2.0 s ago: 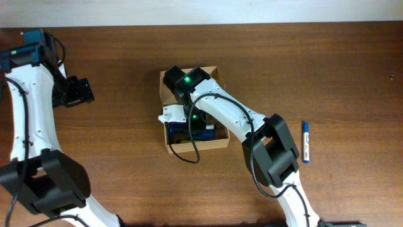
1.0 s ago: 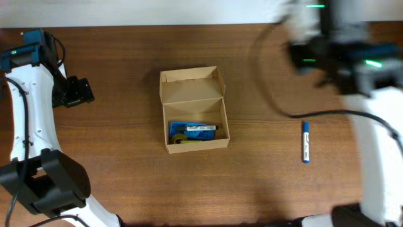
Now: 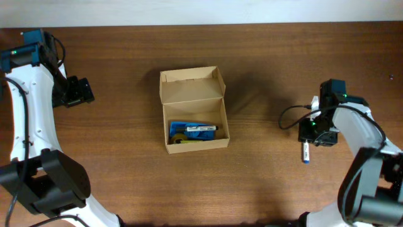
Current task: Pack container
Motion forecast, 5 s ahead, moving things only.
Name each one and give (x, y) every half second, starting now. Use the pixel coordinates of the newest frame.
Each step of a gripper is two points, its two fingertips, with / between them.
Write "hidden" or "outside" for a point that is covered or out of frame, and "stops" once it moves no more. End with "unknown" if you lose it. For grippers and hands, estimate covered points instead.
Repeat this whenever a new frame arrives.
white marker with blue cap: (306, 142) (304, 122) (302, 102) (237, 76) (194, 117) (193, 129) (195, 132) stops
white marker with black cap: (197, 128) (197, 128) (197, 128) (197, 128) (197, 128) (197, 128) hidden (196, 116) stops
robot's left gripper: (55, 115)/(89, 103) (55, 115)/(89, 103) (55, 115)/(89, 103) (55, 115)/(89, 103) (55, 115)/(89, 103) (55, 115)/(89, 103) (55, 115)/(89, 103) (55, 115)/(89, 103) (55, 115)/(89, 103) (82, 91)/(103, 80) (132, 88)/(132, 88)
robot's right gripper: (300, 140)/(314, 143) (303, 146)/(303, 146) (300, 100)/(300, 100) (224, 87)/(224, 87) (197, 117)/(197, 117) (200, 131)/(200, 131) (199, 136)/(199, 129) (199, 119)/(201, 101) (215, 90)/(231, 71) (272, 65)/(272, 65) (249, 83)/(249, 83)

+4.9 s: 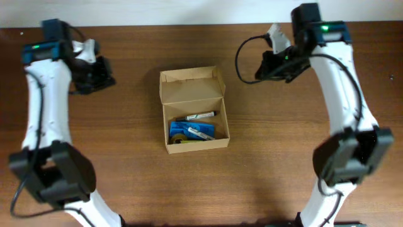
cardboard box with hinged lid: (194, 110) (194, 110) (194, 110) (194, 107) (194, 104) (195, 104) (195, 111) (195, 122) stops
robot's left gripper: (117, 83)/(117, 83) (151, 100)/(151, 100) (159, 100)/(159, 100) (168, 80)/(168, 80) (169, 65)/(169, 65) (170, 58)/(170, 58) (169, 68)/(169, 68) (166, 89)/(166, 89) (153, 102)/(153, 102) (162, 102)/(162, 102) (166, 127)/(166, 127)
robot's right gripper: (255, 77)/(255, 77) (241, 91)/(241, 91) (231, 96)/(231, 96) (219, 83)/(219, 83) (215, 77)/(215, 77) (222, 67)/(222, 67) (219, 71)/(219, 71) (220, 83)/(220, 83) (223, 99)/(223, 99) (219, 113)/(219, 113) (220, 132)/(220, 132)

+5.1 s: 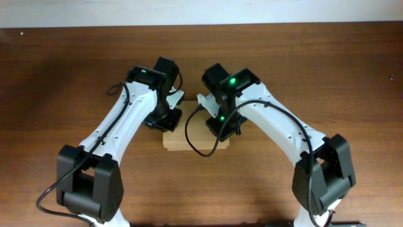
robot's left gripper: (167, 131)/(167, 131) (164, 125)/(164, 125) (108, 37)/(113, 38) (41, 19)/(100, 27) (51, 46)/(105, 54) stops
robot's right gripper: (220, 137)/(220, 137) (219, 124)/(219, 124) (283, 8)/(283, 8) outside (301, 13)/outside (299, 42)/(355, 21) (361, 73)/outside (309, 129)/(352, 127) (288, 143)/(323, 142) stops

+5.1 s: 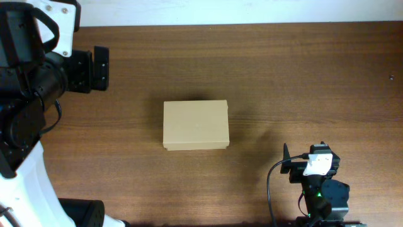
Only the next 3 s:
robot's left gripper: (51, 47)/(105, 54) (41, 33)/(99, 38) (63, 97)/(112, 96) (91, 128)/(130, 127) (100, 135)/(136, 135) (106, 144)/(139, 145) (106, 144)/(139, 145)

